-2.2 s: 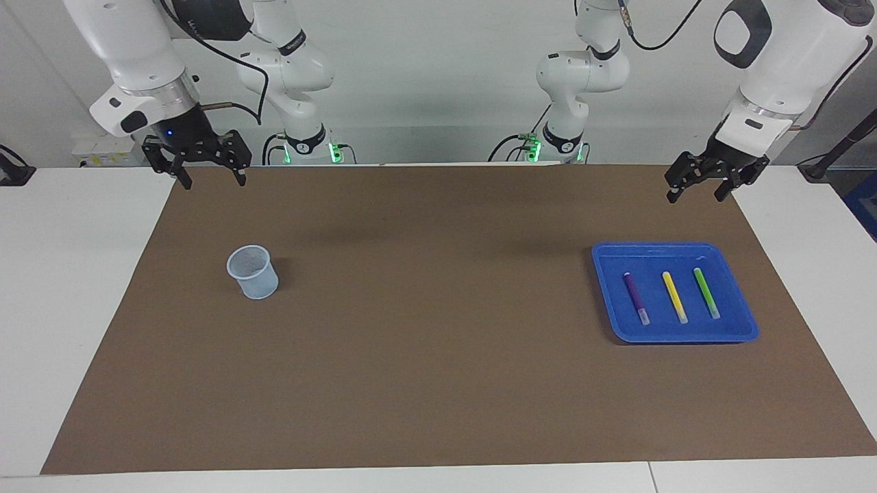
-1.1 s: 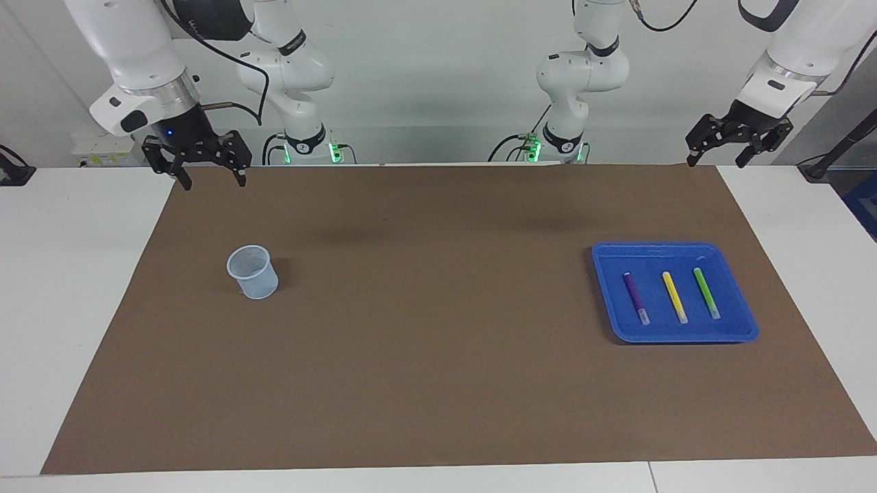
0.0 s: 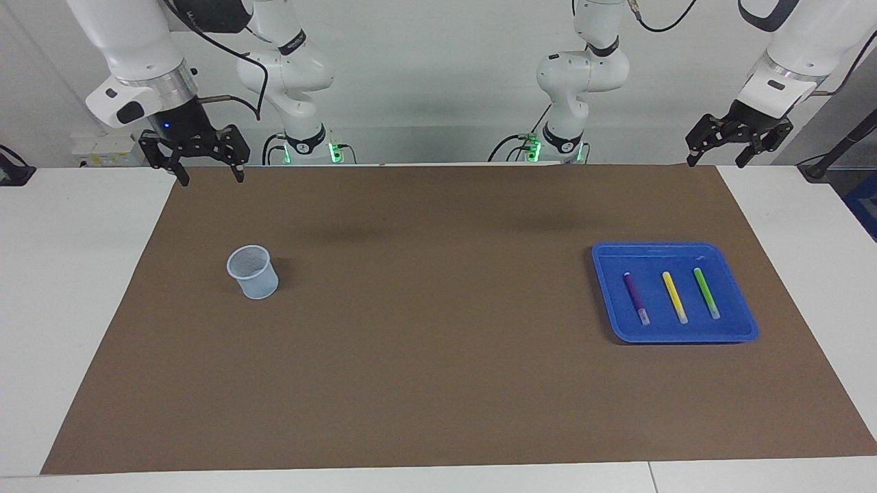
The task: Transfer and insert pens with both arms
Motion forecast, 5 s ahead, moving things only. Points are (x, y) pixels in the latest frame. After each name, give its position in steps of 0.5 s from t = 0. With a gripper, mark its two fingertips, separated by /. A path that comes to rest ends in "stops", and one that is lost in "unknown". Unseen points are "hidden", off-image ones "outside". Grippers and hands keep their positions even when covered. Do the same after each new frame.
robot's left gripper: (693, 163)/(739, 163) (693, 163)/(739, 163) (693, 163)/(739, 163) (693, 163)/(739, 163) (693, 163)/(739, 163) (693, 163)/(739, 163) (693, 163)/(739, 163) (693, 163)/(739, 163) (659, 154)/(706, 158) (677, 173)/(722, 173) (664, 199)/(705, 196)
robot's right gripper: (188, 183)/(239, 180) (178, 159)/(231, 156) (178, 158)/(231, 155) (177, 158)/(230, 155) (177, 158)/(230, 155) (177, 158)/(230, 155) (179, 157)/(232, 154) (181, 154)/(233, 151) (187, 153)/(240, 150) stops

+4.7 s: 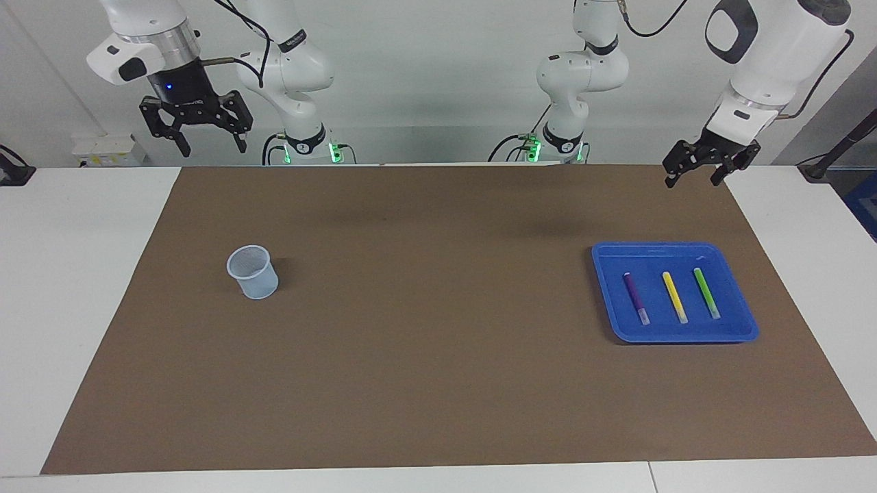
purple pen: (636, 299) (636, 299) (636, 299) (636, 299) (636, 299) (636, 299) (636, 299) (636, 299) (636, 298) (638, 294) (647, 275)
robot's left gripper: (672, 184)/(715, 181) (662, 214)/(702, 208) (659, 250)/(697, 244) (651, 273)/(688, 266) (642, 296)/(676, 288) (634, 299)/(668, 292) (629, 307)/(662, 300) (630, 312)/(657, 306) (639, 312)/(645, 311) (640, 309)/(646, 307) (652, 291)/(657, 288)
robot's right gripper: (189, 153)/(241, 150) (191, 154)/(242, 150) (194, 154)/(245, 149) (195, 154)/(246, 149) (204, 160)/(254, 154) (231, 173)/(279, 167) (248, 189)/(296, 184) (255, 192)/(302, 187) (264, 193)/(311, 187) (268, 194)/(315, 188) (284, 194)/(330, 188)

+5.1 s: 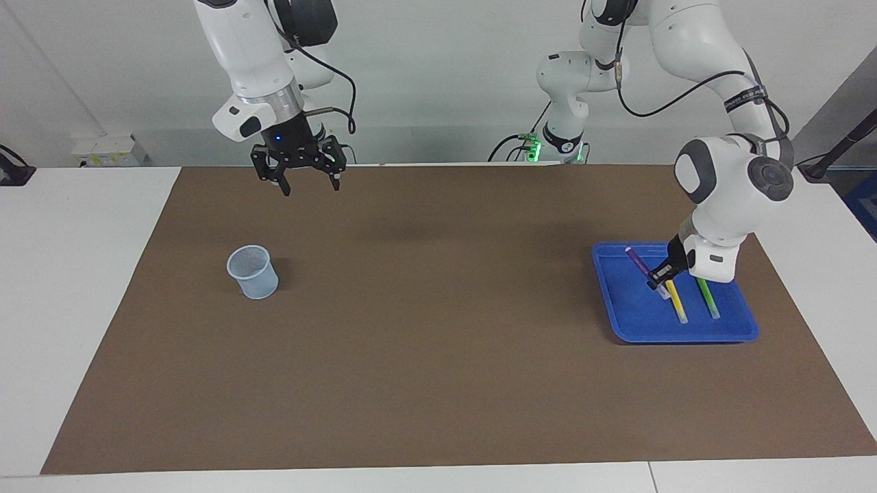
purple pen: (648, 273) (606, 241) (551, 227) (506, 217) (484, 213) (471, 210) (476, 215) stops
robot's left gripper: (653, 286)/(657, 283) (617, 254)/(619, 248) (569, 237)/(569, 231) (516, 225)/(514, 219) (491, 223)/(490, 217) (481, 219)/(480, 213) (483, 222)/(482, 216) (498, 231)/(497, 225) (494, 228)/(494, 222) (493, 228)/(492, 223) (486, 233)/(485, 227)
robot's right gripper: (291, 193)/(336, 188) (333, 200)/(374, 198) (384, 207)/(421, 206) (423, 207)/(462, 200) (428, 206)/(469, 191) (437, 223)/(478, 206) (440, 220)/(476, 205) (443, 219)/(473, 207) (448, 218)/(470, 209) (456, 215)/(467, 210) (451, 216)/(462, 212)

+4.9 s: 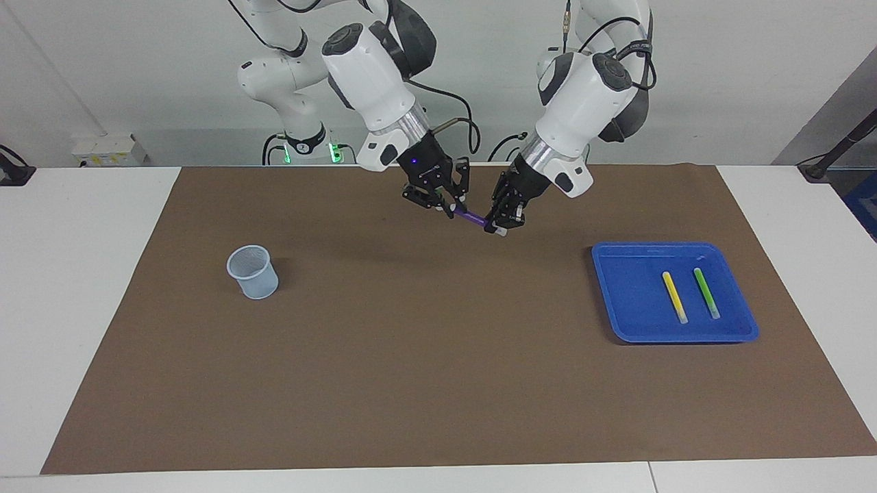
purple pen: (478, 220) (472, 223) (468, 222) (476, 219) (473, 219) (427, 231) (351, 220) (297, 214) (268, 211) (242, 221) (241, 226)
robot's left gripper: (488, 231)/(488, 226) (481, 234)/(480, 228) (477, 234)/(477, 228) (464, 229)/(462, 203) (483, 229)/(478, 199) (565, 253)/(544, 222) (633, 258)/(617, 229) (650, 247)/(659, 227) (652, 256)/(679, 245) (656, 273)/(690, 269) (659, 292)/(693, 291)
robot's right gripper: (453, 216)/(464, 211) (448, 215)/(458, 211) (445, 214)/(455, 210) (463, 207)/(471, 203) (464, 207)/(472, 203) (421, 222)/(429, 220) (345, 213)/(355, 212) (290, 207)/(300, 208) (261, 202)/(271, 202) (235, 212)/(244, 212) (235, 219)/(244, 218)

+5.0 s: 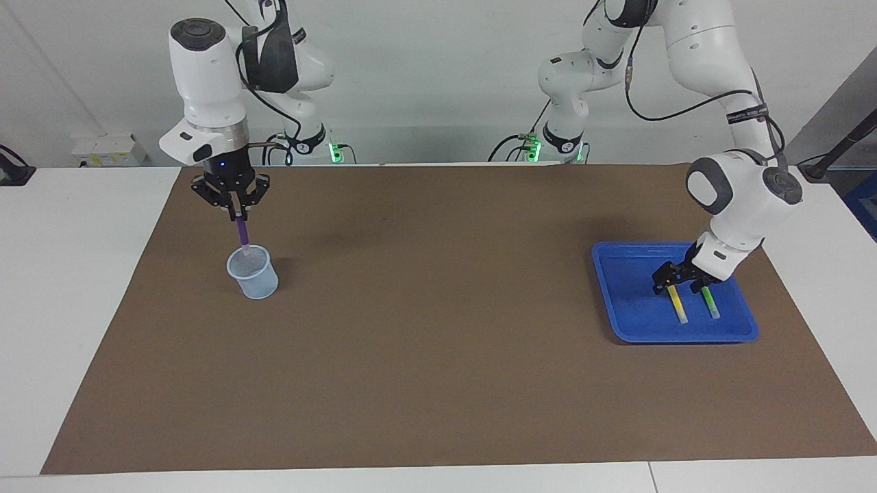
purple pen: (241, 226) (243, 236) (246, 244) (249, 255) (259, 262) (261, 269) (258, 275) (261, 275) (255, 275) stops
yellow pen: (674, 297) (674, 297) (674, 297) (670, 298) (668, 293) (648, 273) (612, 241) (571, 222) (535, 213) (501, 211) (456, 205)
robot's left gripper: (658, 293)/(693, 291) (656, 298)/(689, 296) (656, 298)/(682, 296) (665, 299)/(672, 298) (662, 296)/(668, 296) (653, 275)/(658, 273) (605, 241)/(609, 238) (559, 225)/(562, 220) (531, 217)/(533, 211) (495, 216)/(497, 210) (445, 210)/(445, 204)
robot's right gripper: (235, 219)/(244, 218) (236, 226)/(245, 226) (238, 232)/(248, 232) (240, 241)/(248, 240) (241, 243)/(250, 243) (229, 243)/(261, 241) (236, 243)/(272, 239) (262, 241)/(293, 228) (306, 232)/(332, 214) (342, 219)/(364, 196) (370, 204)/(388, 178)

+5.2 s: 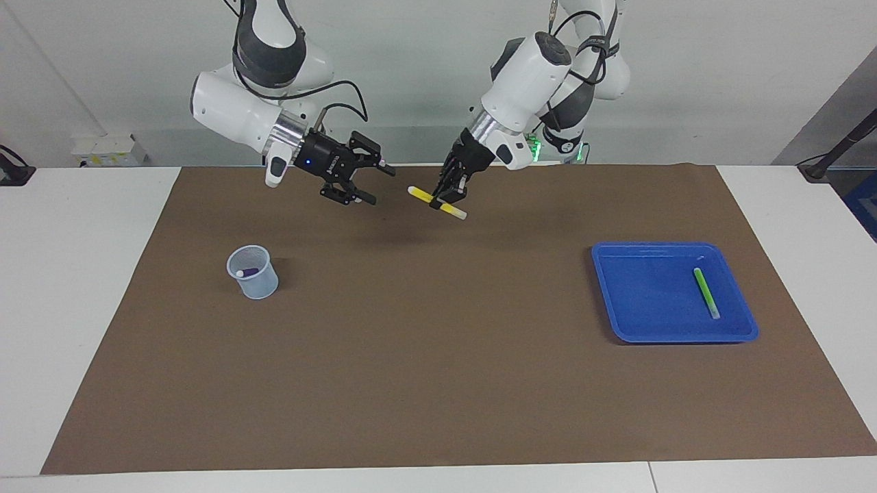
yellow pen: (437, 203) (419, 198) (415, 197) (415, 197) (414, 197) (405, 198) (370, 206) (304, 219) (257, 223) (235, 222) (232, 225)
robot's left gripper: (433, 207)/(433, 202) (414, 202)/(414, 197) (412, 201)/(412, 196) (412, 201)/(412, 196) (412, 201)/(412, 196) (409, 203)/(409, 190) (437, 220)/(433, 192) (535, 245)/(539, 217) (593, 250)/(605, 226) (602, 247)/(619, 226) (660, 241)/(688, 229)
robot's right gripper: (377, 201)/(395, 174) (388, 196)/(403, 172) (392, 193)/(403, 176) (399, 192)/(403, 185) (398, 192)/(403, 185) (391, 193)/(396, 187) (359, 201)/(365, 196) (293, 212)/(300, 208) (242, 213)/(250, 210) (222, 211)/(231, 209) (222, 217)/(231, 214)

